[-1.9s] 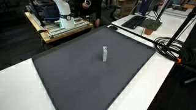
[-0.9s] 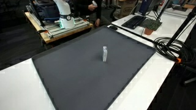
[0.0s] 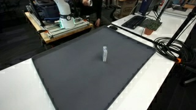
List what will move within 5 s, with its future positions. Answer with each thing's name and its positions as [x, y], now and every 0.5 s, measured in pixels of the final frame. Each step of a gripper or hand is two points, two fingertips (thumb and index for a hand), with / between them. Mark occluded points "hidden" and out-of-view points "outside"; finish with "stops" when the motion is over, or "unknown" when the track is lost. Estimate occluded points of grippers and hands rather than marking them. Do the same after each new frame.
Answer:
hand on the left: [87, 1]/[89, 3] [89, 6]/[92, 9] [90, 12]/[92, 14] [88, 6]/[90, 9] [89, 10]/[91, 13] [91, 9]/[93, 12] [89, 11]/[92, 14] [89, 10]/[91, 12] [89, 6]/[91, 8] outside outside
gripper: outside outside [91, 9]/[89, 9] [94, 14]/[90, 14] [96, 19]/[90, 18] [102, 27]/[93, 25] [105, 28]/[95, 26] [106, 36]/[96, 34] [106, 40]/[96, 38] [108, 44]/[97, 43] [108, 50]/[97, 49]

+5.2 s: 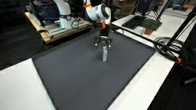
small white and blue box: [105, 54] [105, 54] [105, 54] [105, 54] [105, 54] [106, 54] [106, 51] stops
gripper: [108, 50]/[98, 49] [109, 53]/[99, 52] [109, 56]/[100, 56] [107, 58]/[104, 58] [106, 58]/[103, 58] [106, 58]/[103, 58] [106, 55]/[103, 55] [106, 54]/[103, 54] stops

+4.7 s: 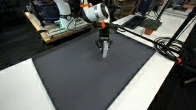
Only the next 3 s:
small white and blue box: [105, 49] [105, 51] [105, 53] stops
gripper: [106, 54]/[103, 54] [105, 55]/[102, 54] [105, 56]/[102, 56] [105, 58]/[103, 57] [107, 57]/[101, 57] [108, 54]/[98, 54] [106, 38]/[96, 40]

